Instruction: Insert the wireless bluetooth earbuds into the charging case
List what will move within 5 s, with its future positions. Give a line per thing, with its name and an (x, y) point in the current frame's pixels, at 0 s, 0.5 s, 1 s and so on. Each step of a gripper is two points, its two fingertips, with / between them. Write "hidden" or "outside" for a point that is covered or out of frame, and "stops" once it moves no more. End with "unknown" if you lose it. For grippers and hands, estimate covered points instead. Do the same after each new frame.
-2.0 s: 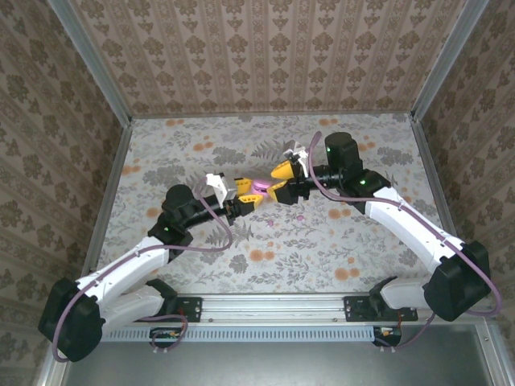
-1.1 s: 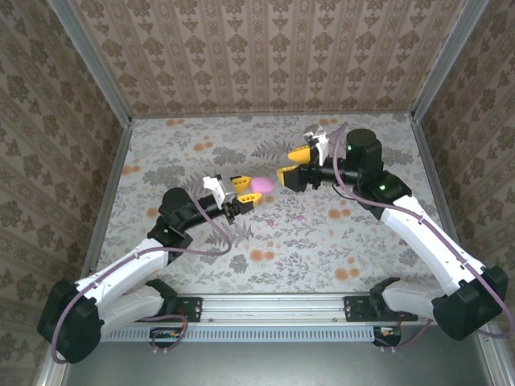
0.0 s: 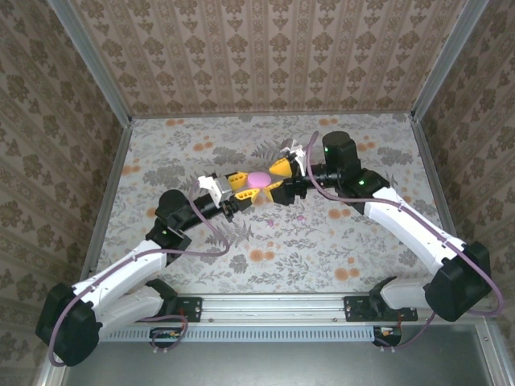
robot's left gripper: (252, 180)/(257, 189) (254, 184)/(259, 194) (254, 183)/(259, 193) (253, 182)/(258, 191) (254, 183)/(258, 192) (255, 186)/(259, 195) (255, 187)/(260, 196) (255, 186)/(261, 199) stops
robot's right gripper: (264, 189)/(271, 171) (268, 175)/(275, 159) (267, 173)/(276, 157) (269, 180)/(277, 162) (265, 179)/(271, 164) (263, 183)/(264, 171) (263, 183)/(264, 175) (263, 181)/(264, 176) stops

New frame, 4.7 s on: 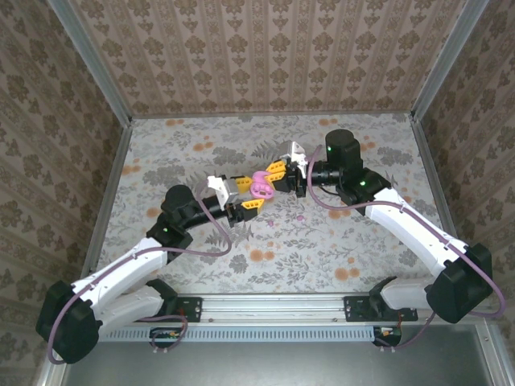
robot's right gripper: (264, 179)/(264, 175) (264, 177)/(264, 174) (262, 179)/(263, 176) (262, 180)/(262, 177) (263, 180)/(263, 176) (263, 179)/(264, 175) (263, 182)/(264, 172) (268, 184)/(274, 163) (298, 178)/(311, 175) (295, 190)/(307, 191) (301, 173)/(313, 175)

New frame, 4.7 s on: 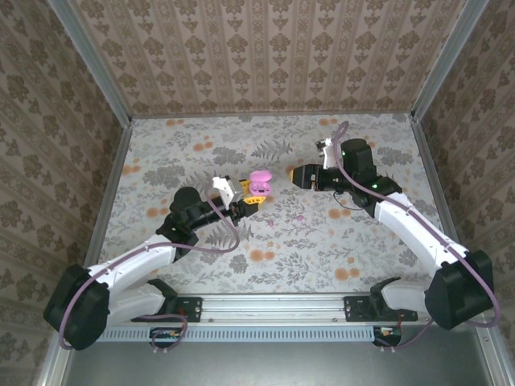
pink charging case: (260, 183) (258, 183) (257, 182) (256, 182) (256, 182) (257, 182) (257, 183) (257, 183) (257, 180) (258, 176) (259, 173)
robot's left gripper: (259, 187)/(263, 196) (259, 187)/(263, 196) (256, 186)/(261, 195) (255, 186)/(260, 195) (255, 186)/(260, 196) (255, 186)/(260, 196) (255, 187)/(260, 196) (256, 187)/(261, 196) (254, 184)/(260, 193) (257, 178)/(263, 186) (256, 174)/(263, 181)
robot's right gripper: (290, 176)/(300, 176) (304, 195)/(316, 198) (296, 212)/(306, 212) (295, 215)/(304, 214) (296, 215)/(305, 213) (298, 219)/(306, 218) (298, 219)/(306, 218) (299, 219)/(305, 218) (299, 206)/(305, 205) (292, 183)/(299, 183) (273, 169)/(280, 170)

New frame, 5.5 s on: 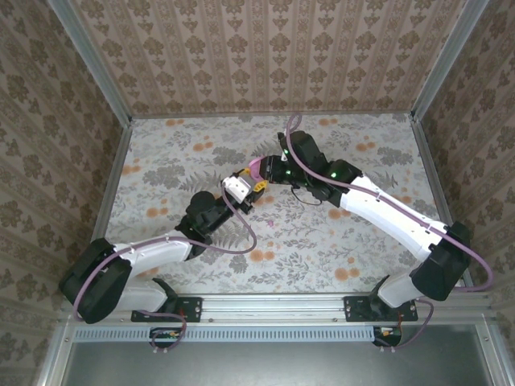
pink charging case: (259, 170) (258, 168) (257, 167) (257, 167) (258, 167) (254, 166) (244, 168) (239, 170) stops
pink earbud: hidden hidden hidden hidden hidden (260, 169) (250, 171) (245, 174) stops
robot's left gripper: (256, 172)/(264, 179) (255, 171)/(263, 177) (255, 170)/(263, 177) (255, 170)/(263, 177) (256, 171)/(264, 177) (253, 169)/(261, 176) (240, 170)/(248, 177) (237, 174)/(246, 181) stops
robot's right gripper: (262, 167)/(270, 168) (261, 167)/(269, 167) (261, 167)/(270, 167) (260, 167)/(269, 167) (260, 163)/(270, 163) (294, 161)/(306, 162) (281, 209)/(290, 209) (269, 223)/(277, 223) (266, 222)/(275, 222) (264, 223)/(274, 224) (262, 223)/(272, 224)

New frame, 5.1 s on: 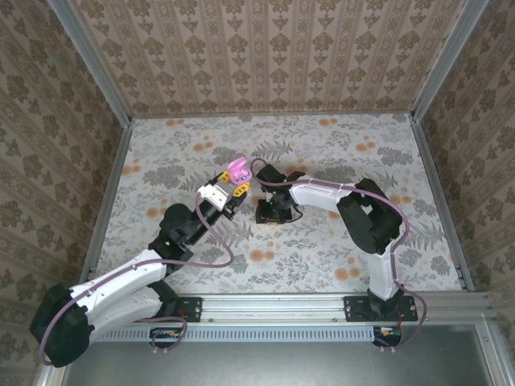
pink charging case: (239, 171) (238, 171) (238, 171) (237, 170) (239, 170) (246, 172) (250, 171) (252, 169) stops
robot's left gripper: (236, 174)/(245, 181) (236, 174)/(245, 181) (236, 174)/(245, 181) (235, 174)/(244, 181) (235, 173)/(244, 180) (243, 177)/(251, 183) (247, 174)/(255, 181) (250, 172)/(258, 179) stops
robot's right gripper: (261, 223)/(269, 223) (261, 224)/(271, 223) (262, 224)/(271, 223) (264, 223)/(271, 222) (271, 216)/(278, 215) (283, 193)/(291, 192) (285, 179)/(293, 179) (264, 170)/(272, 170) (255, 168)/(263, 168) (250, 167)/(257, 167) (248, 168)/(256, 169)

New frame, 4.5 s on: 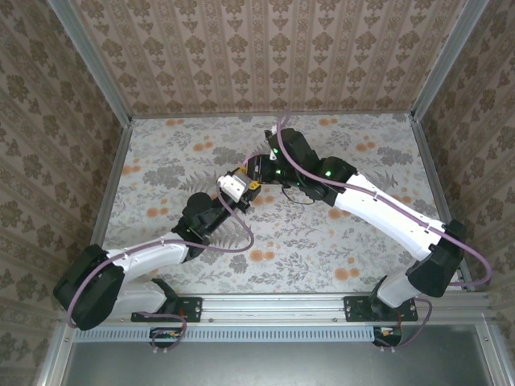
pink charging case: (253, 166) (253, 167) (254, 168) (254, 168) (255, 168) (255, 168) (255, 167) (261, 172) (267, 177) stops
robot's left gripper: (252, 170)/(260, 177) (252, 170)/(260, 177) (252, 170)/(260, 177) (252, 170)/(260, 177) (253, 171)/(260, 177) (254, 172)/(261, 179) (254, 171)/(261, 178) (257, 174)/(264, 182) (266, 180)/(272, 189) stops
robot's right gripper: (250, 167)/(258, 167) (248, 168)/(256, 169) (249, 170)/(256, 170) (249, 171)/(257, 171) (249, 172)/(257, 172) (249, 173)/(259, 172) (254, 171)/(265, 170) (291, 149)/(304, 151) (281, 155)/(292, 156) (273, 163)/(283, 164) (286, 166)/(297, 170)

